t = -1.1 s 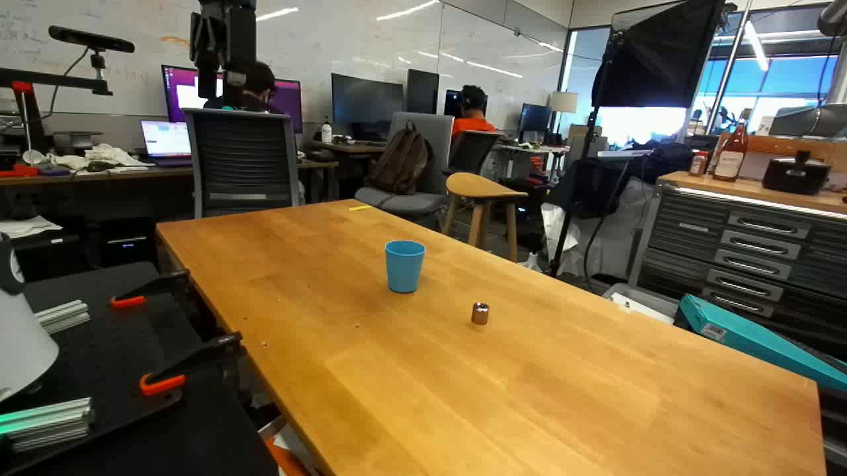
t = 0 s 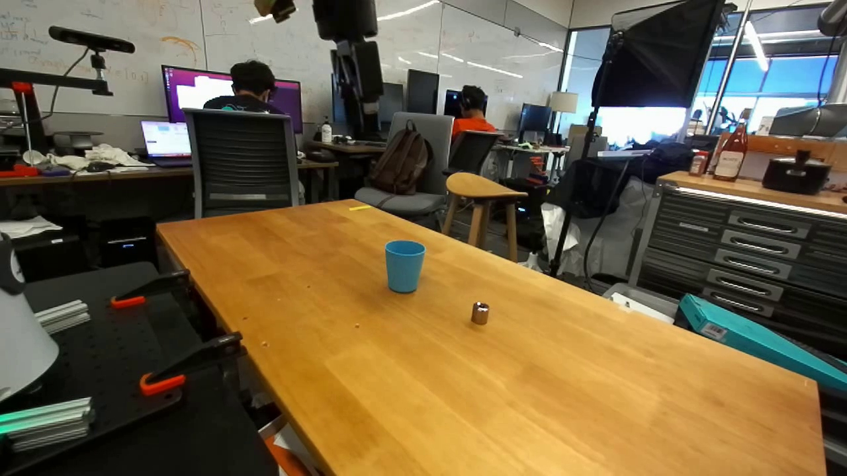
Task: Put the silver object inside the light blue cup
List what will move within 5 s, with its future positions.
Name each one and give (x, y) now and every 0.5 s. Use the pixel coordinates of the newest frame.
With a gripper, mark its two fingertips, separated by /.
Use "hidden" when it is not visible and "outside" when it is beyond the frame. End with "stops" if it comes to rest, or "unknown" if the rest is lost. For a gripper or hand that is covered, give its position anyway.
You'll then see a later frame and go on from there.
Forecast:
small silver metal cylinder: (479, 313) (479, 313) (479, 313) (479, 313) (479, 313) (479, 313) (479, 313) (479, 312) (465, 287) (446, 257) (424, 236)
gripper: (370, 132)/(353, 125) (439, 207)/(429, 195) (489, 279)/(481, 263) (492, 305)/(484, 287) (483, 306)/(478, 287) (480, 308)/(475, 289) (477, 317)/(476, 295) (482, 322)/(482, 310) (477, 308)/(476, 300) (458, 267)/(456, 259) (426, 241)/(424, 234)

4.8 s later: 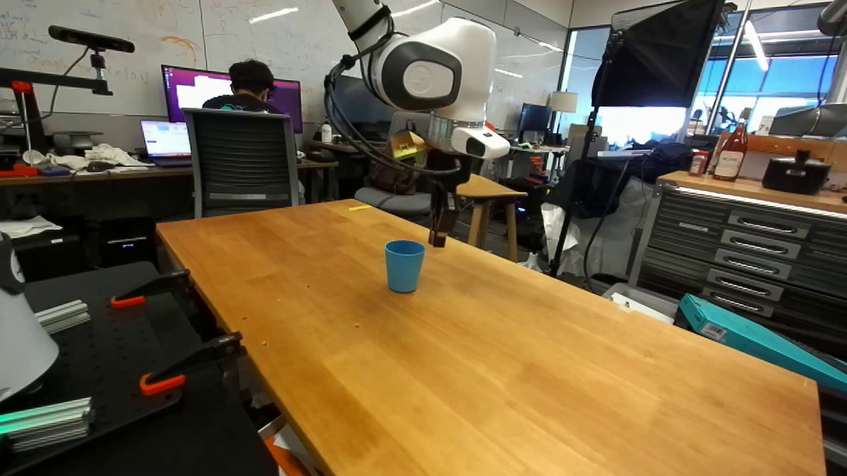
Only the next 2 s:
small silver metal cylinder: (435, 238) (409, 234) hidden hidden hidden
gripper: (440, 248)/(437, 240) (411, 243)/(409, 235) (408, 249)/(404, 237) (412, 237)/(412, 236) (424, 216)/(416, 207)

